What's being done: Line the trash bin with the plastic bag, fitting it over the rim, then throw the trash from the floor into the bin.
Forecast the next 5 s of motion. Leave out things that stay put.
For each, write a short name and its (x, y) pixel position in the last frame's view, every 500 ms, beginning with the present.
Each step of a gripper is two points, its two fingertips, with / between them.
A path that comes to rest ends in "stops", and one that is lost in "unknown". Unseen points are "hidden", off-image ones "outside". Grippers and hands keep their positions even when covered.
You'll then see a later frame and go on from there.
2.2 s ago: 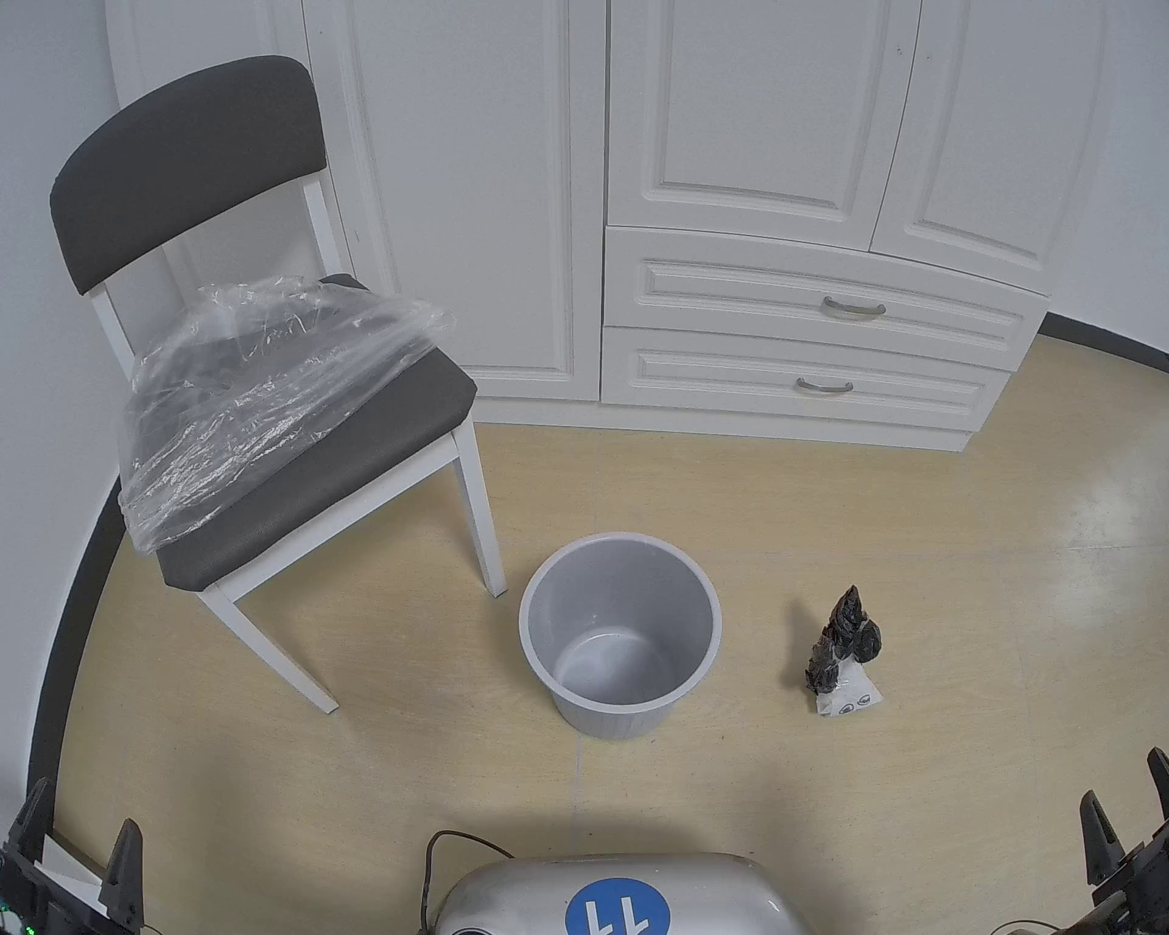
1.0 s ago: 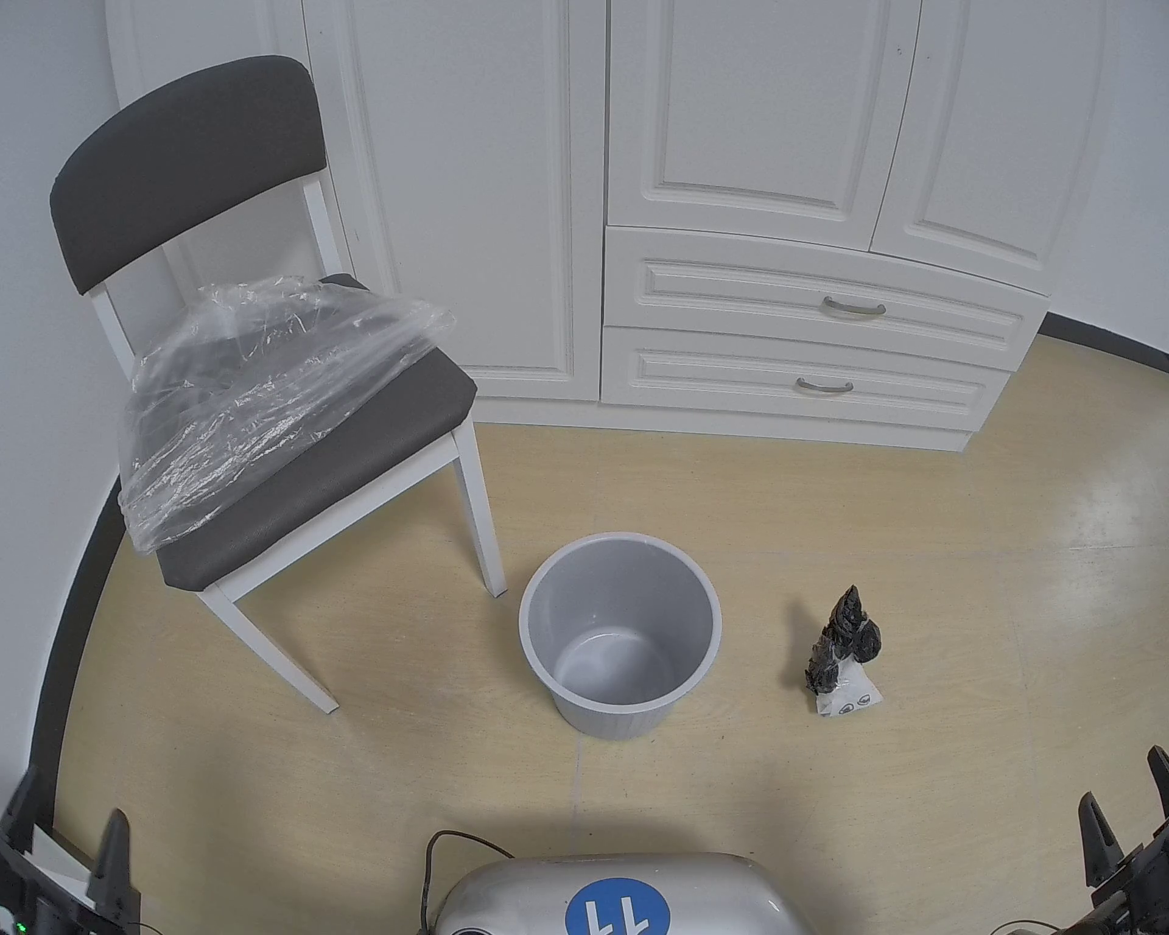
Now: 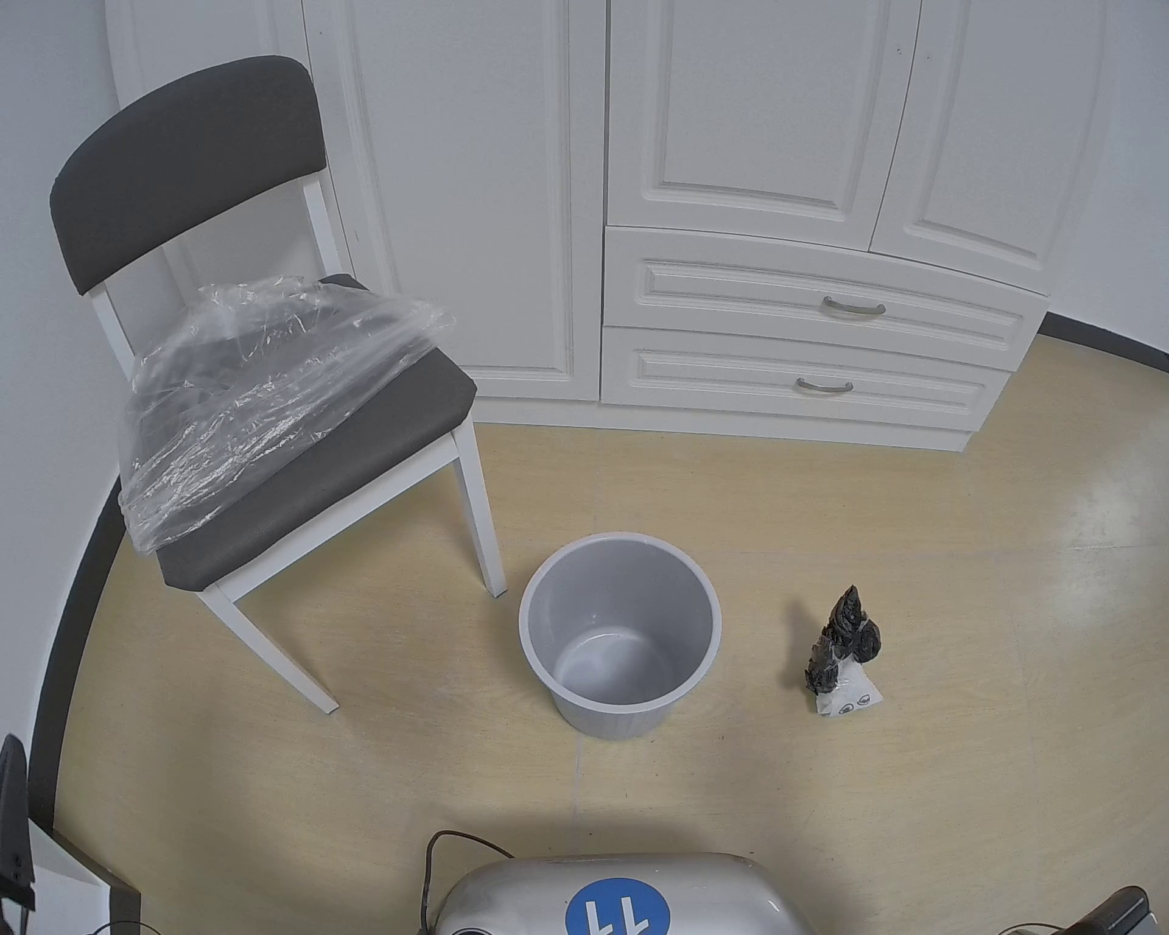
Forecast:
robot's left gripper: outside/(13, 736) outside/(79, 584) (31, 503)/(123, 539) (52, 516)/(131, 564) (67, 517)/(142, 558) (89, 505)/(164, 540) (88, 506)/(164, 536) (89, 509)/(165, 538) (87, 501)/(163, 528) (80, 479)/(157, 503) (84, 470)/(161, 489)
robot's right gripper: outside (1137, 426)/outside (1072, 423)/(1119, 454) (1020, 459)/(1079, 481) (1002, 468)/(1065, 487) (1004, 462)/(1066, 483) (1008, 461)/(1071, 479) (1009, 460)/(1074, 473) (997, 467)/(1064, 479) stops

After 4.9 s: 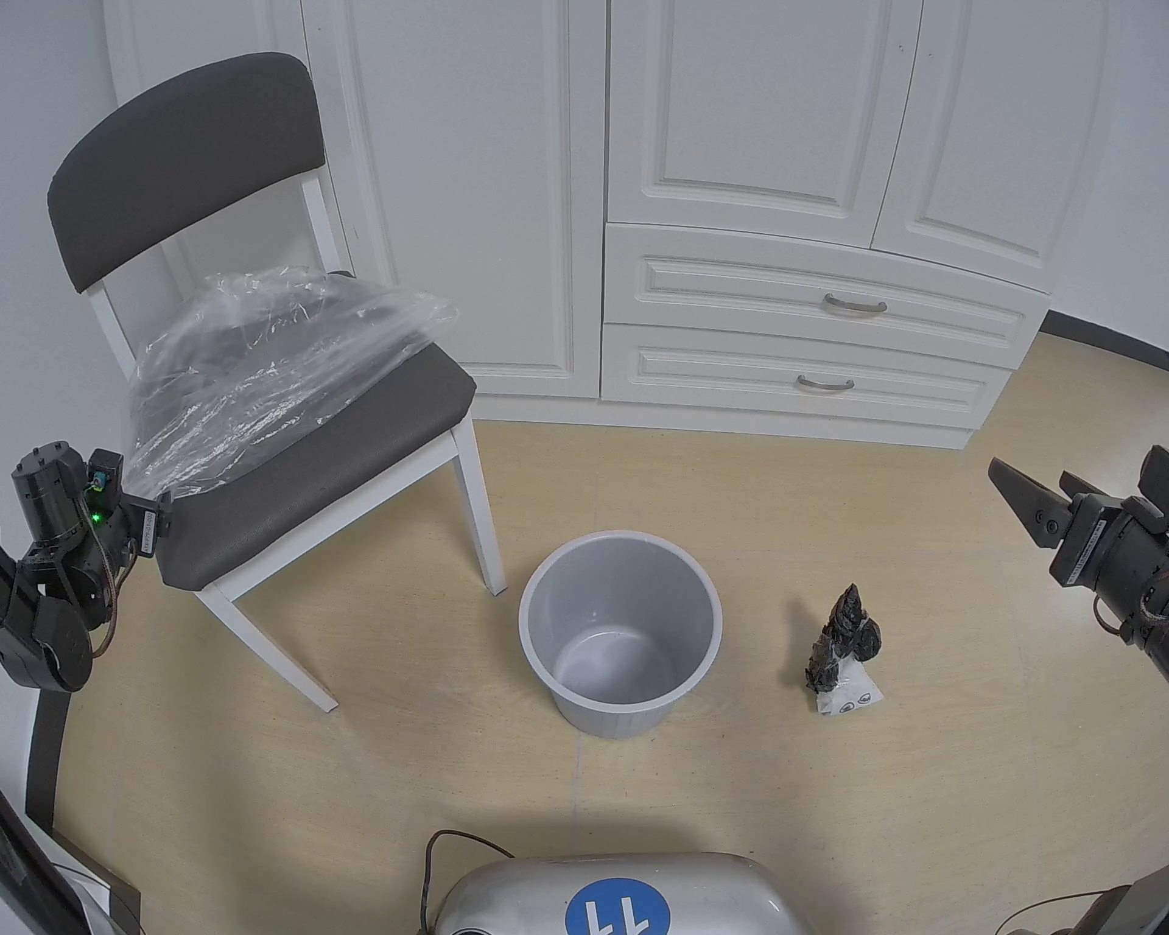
clear plastic bag: (270, 373) (270, 374) (272, 373) (273, 370) (279, 362) (290, 354) (313, 350) (357, 377) (411, 451) (451, 552) (453, 589)
robot's left gripper: (84, 469)/(161, 490) (92, 481)/(169, 501) (96, 477)/(173, 496) (112, 482)/(167, 495) (135, 473)/(139, 474) (169, 445)/(174, 446) (234, 386)/(239, 387) (268, 351)/(274, 351) (277, 370)/(283, 372) (297, 402)/(303, 405) (290, 379)/(297, 383)
robot's right gripper: (997, 465)/(1064, 477) (1005, 456)/(1070, 470) (1002, 459)/(1068, 472) (1005, 457)/(1071, 469) (1003, 468)/(1070, 478) (980, 489)/(1054, 491) (919, 525)/(1003, 518) (876, 544)/(967, 534) (826, 601)/(921, 583) (797, 613)/(889, 591) (735, 683)/(829, 655)

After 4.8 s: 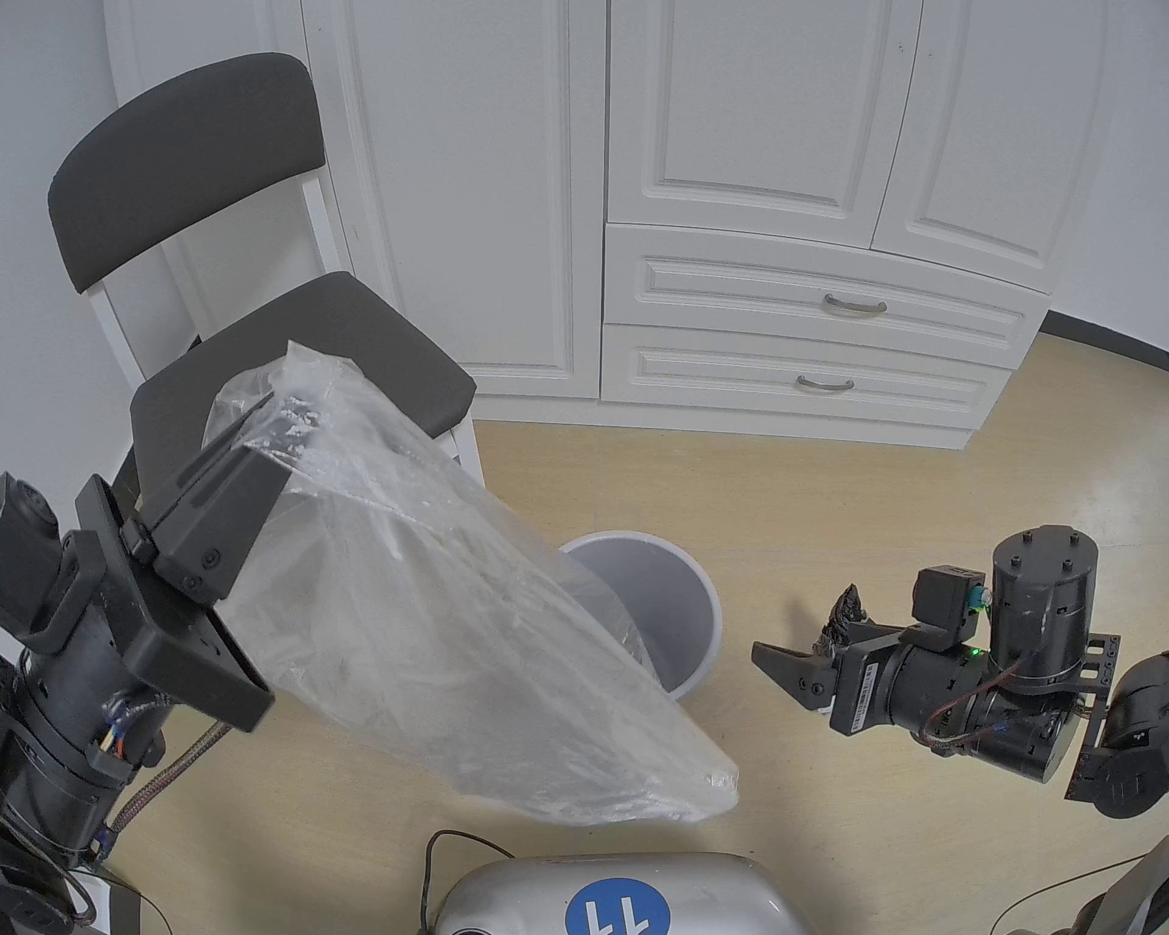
clear plastic bag: (457, 599) (449, 574) (441, 549) (430, 524) (407, 495) (383, 466) (368, 451) (366, 454) (363, 453) (358, 444) (360, 436)
robot's left gripper: (299, 396)/(306, 399) (279, 358)/(285, 360) (254, 300)/(259, 301) (254, 294)/(259, 295) (246, 255)/(251, 255) (209, 187)/(212, 184) (158, 128)/(160, 123) (152, 109)/(154, 103) (146, 93)/(147, 87) (146, 89)/(147, 83) (165, 92)/(166, 86)
robot's right gripper: (759, 648)/(851, 629) (711, 740)/(808, 694) (688, 780)/(788, 717) (652, 749)/(755, 708) (636, 715)/(741, 689) (610, 667)/(710, 659) (602, 696)/(694, 687) (601, 719)/(686, 702) (595, 717)/(680, 702) (583, 710)/(664, 696) (577, 728)/(657, 719)

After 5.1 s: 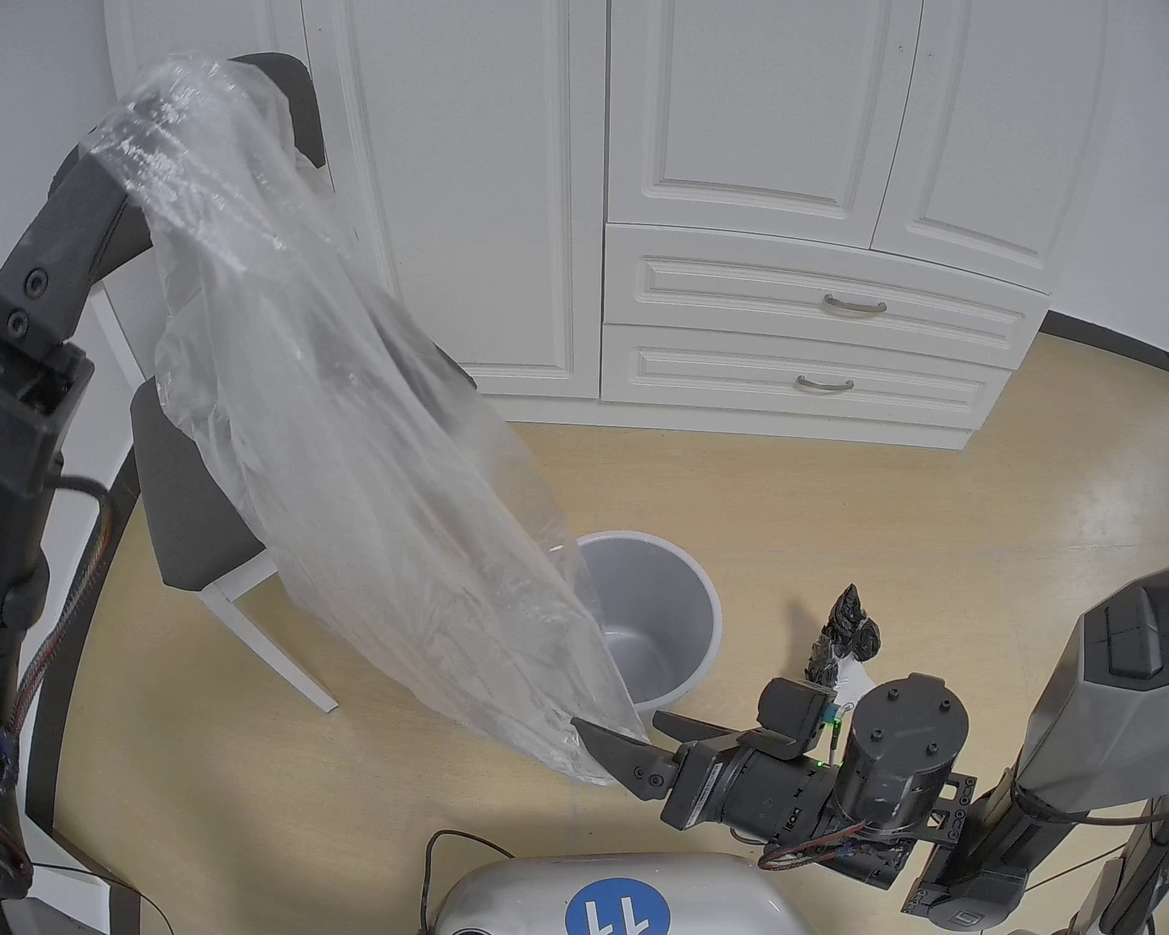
clear plastic bag: (363, 435) (369, 440) (417, 491) (511, 574) (639, 604) (678, 574) (661, 588) (648, 605) (630, 595) (610, 579) (621, 568)
robot's left gripper: (172, 96)/(173, 90) (178, 96)/(180, 90) (204, 134)/(206, 129) (344, 421)/(350, 424) (389, 609)/(395, 613) (386, 650)/(391, 654) (365, 643)/(369, 646) (396, 685)/(400, 688) (451, 653)/(457, 656) (421, 691)/(495, 741) (407, 682)/(481, 713)
robot's right gripper: (578, 725)/(658, 717) (578, 724)/(657, 716) (630, 692)/(634, 692) (720, 621)/(724, 621) (865, 459)/(868, 461) (915, 415)/(919, 416) (930, 497)/(935, 496) (894, 452)/(899, 452) (808, 422)/(812, 423) (778, 421)/(783, 422) (773, 393)/(778, 395)

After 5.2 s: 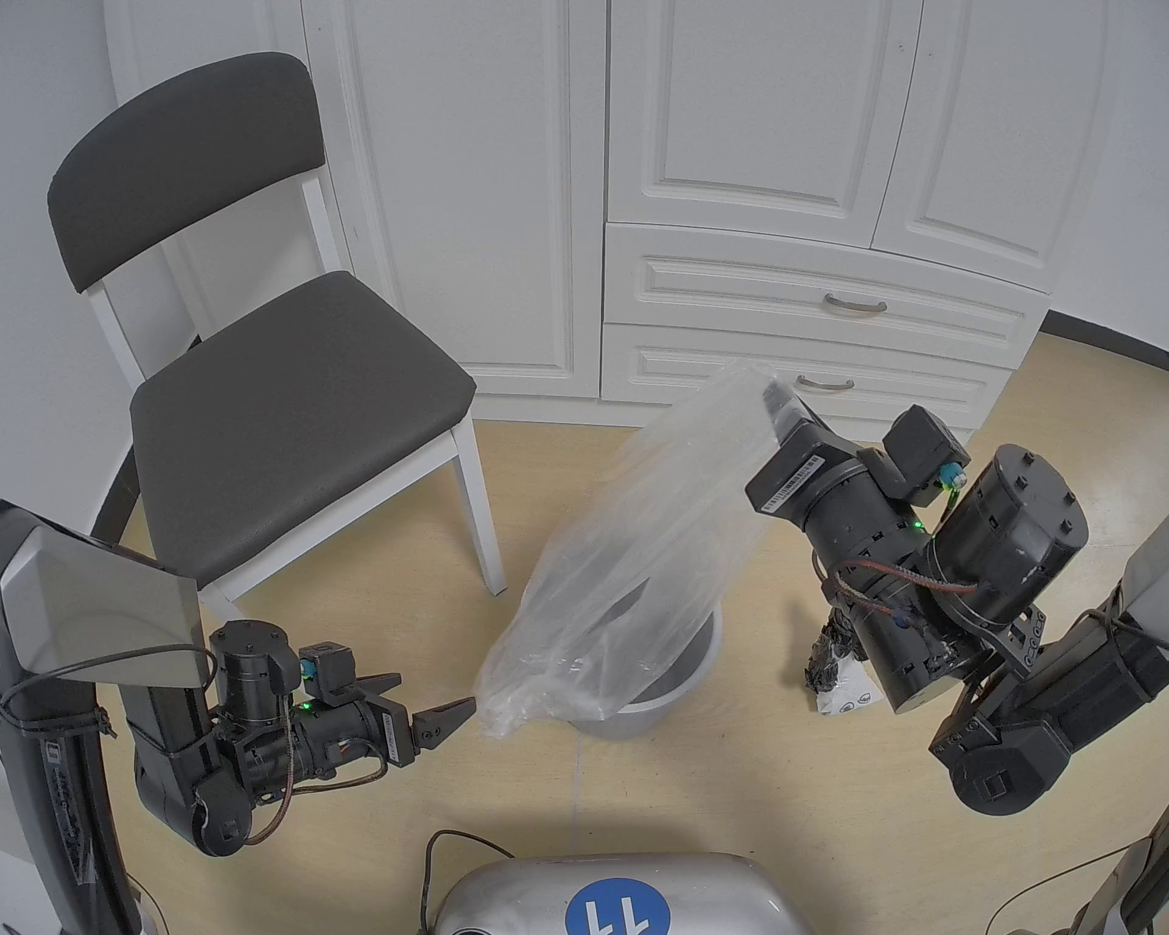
clear plastic bag: (634, 562) (670, 557) (658, 548) (624, 532) (603, 522) (614, 508) (632, 493) (645, 491) (648, 510) (652, 528) (634, 543)
robot's left gripper: (400, 678)/(472, 701) (448, 720)/(521, 750) (476, 732)/(555, 768) (478, 707)/(560, 725) (475, 669)/(556, 666) (449, 677)/(525, 670) (440, 676)/(515, 668) (459, 674)/(495, 670) (471, 658)/(475, 657) (439, 596)/(443, 596) (388, 516)/(393, 517)
robot's right gripper: (774, 389)/(778, 391) (773, 366)/(778, 369) (720, 340)/(726, 343) (702, 323)/(709, 325) (685, 330)/(692, 333) (725, 280)/(732, 283) (752, 257)/(758, 260) (719, 266)/(725, 269) (708, 286)/(715, 289) (851, 368)/(857, 370) (916, 493)/(921, 492)

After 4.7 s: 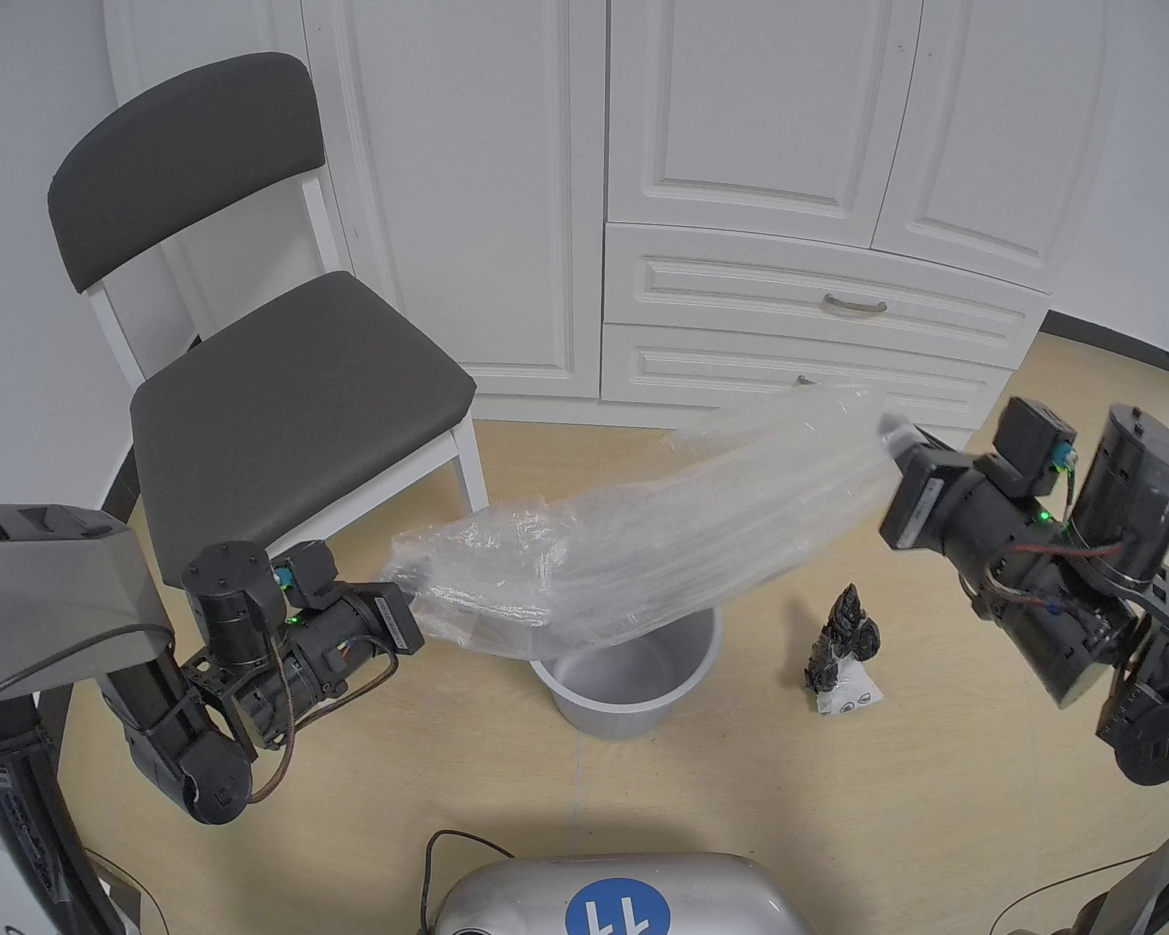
clear plastic bag: (654, 535) (620, 548) (604, 556) (600, 564) (609, 556) (603, 529) (608, 574) (616, 614) (619, 618) (637, 614) (661, 603)
robot's left gripper: (424, 565)/(429, 565) (357, 495)/(362, 496) (298, 470)/(302, 470) (294, 477)/(298, 477) (359, 438)/(364, 439) (586, 460)/(593, 461) (648, 527)/(654, 529) (638, 540)/(643, 541) (658, 554)/(663, 554) (672, 589)/(677, 589) (655, 591)/(659, 590)
robot's right gripper: (886, 423)/(891, 423) (923, 524)/(927, 523) (929, 557)/(934, 555) (929, 579)/(933, 577) (910, 515)/(915, 512) (773, 433)/(779, 433) (682, 529)/(688, 528) (676, 559)/(682, 558) (671, 566)/(676, 565) (717, 561)/(721, 560) (751, 521)/(755, 521)

